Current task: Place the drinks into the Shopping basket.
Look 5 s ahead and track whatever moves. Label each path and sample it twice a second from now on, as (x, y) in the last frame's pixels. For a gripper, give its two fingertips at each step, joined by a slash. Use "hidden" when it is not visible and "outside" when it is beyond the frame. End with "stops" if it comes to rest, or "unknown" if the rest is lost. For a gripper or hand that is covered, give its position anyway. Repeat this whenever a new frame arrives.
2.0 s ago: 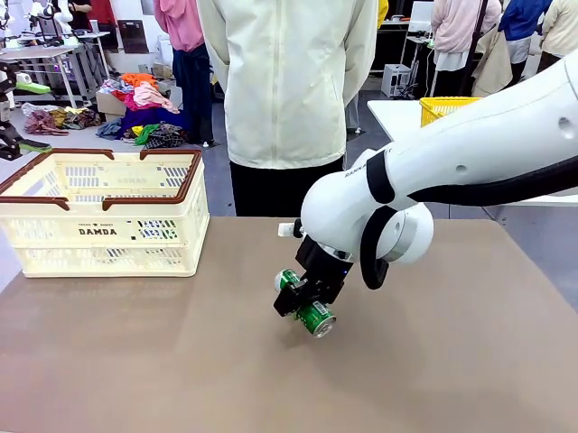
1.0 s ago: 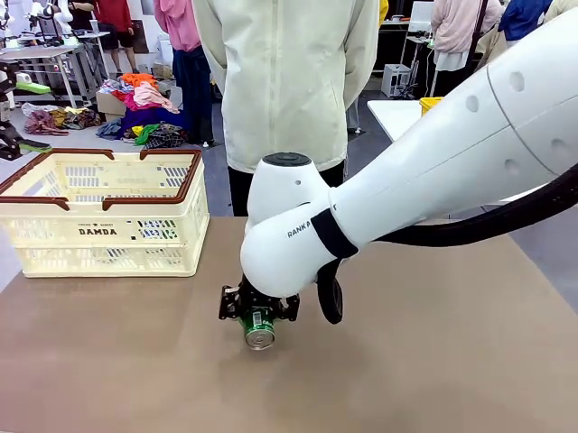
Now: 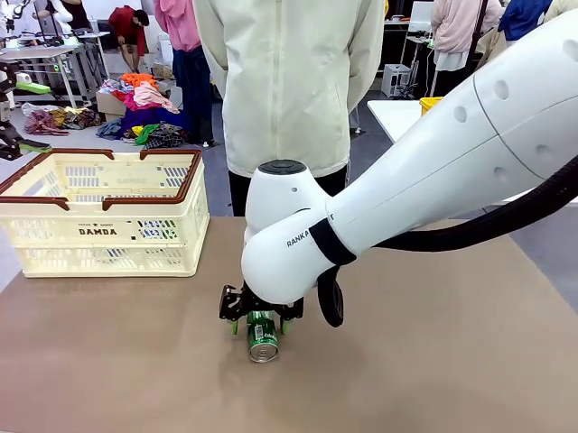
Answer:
robot's left gripper: (47, 95)/(48, 147) (47, 95)/(48, 147) (47, 95)/(48, 147) (47, 95)/(48, 147) (47, 95)/(48, 147) (47, 95)/(48, 147) (47, 95)/(48, 147) (57, 84)/(52, 136) (156, 191)/(107, 207) (223, 247)/(172, 248) (226, 247)/(175, 249)
robot's right gripper: (280, 331)/(235, 330) (298, 311)/(252, 307) (387, 298)/(349, 277) (430, 299)/(397, 271) (445, 268)/(428, 229) outside outside stops

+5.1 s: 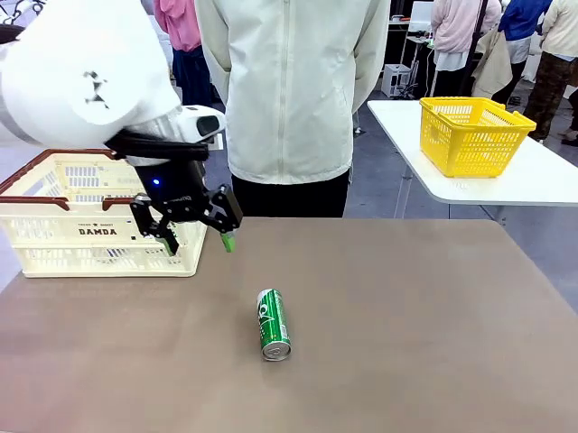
green soda can: (273, 325) (273, 325) (273, 325) (274, 325) (278, 325) (262, 294) (240, 256) (224, 235) (213, 222) (171, 166) (117, 119)
robot's left gripper: (230, 249)/(178, 251) (286, 295)/(233, 296) (292, 323)/(245, 319) (296, 331)/(252, 327) (297, 327)/(262, 325) (291, 327)/(268, 325) (288, 285)/(268, 283) (243, 238)/(218, 234) (242, 242)/(217, 238) (192, 146)/(170, 148) (123, 138)/(104, 140)

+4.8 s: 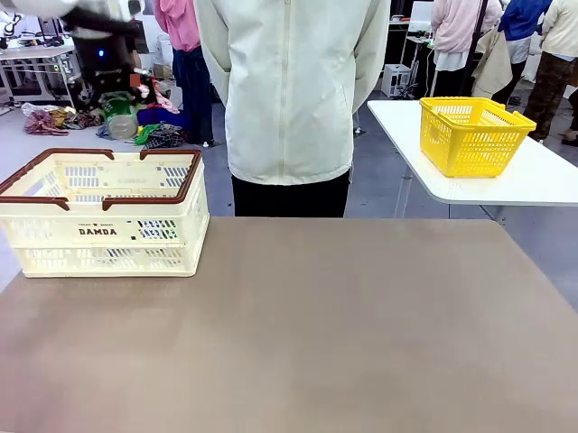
green soda can: (118, 113) (116, 129) (115, 146) (122, 163) (122, 182) (120, 214) (119, 247) (128, 251) stops
robot's left gripper: (138, 122)/(119, 124) (117, 155)/(100, 157) (125, 154)/(108, 156) (134, 171)/(118, 168) (137, 193)/(121, 192) (137, 204)/(122, 204) (144, 200)/(114, 201) (144, 189)/(107, 191) (121, 151)/(95, 164) (60, 104)/(58, 147) (12, 94)/(17, 140)

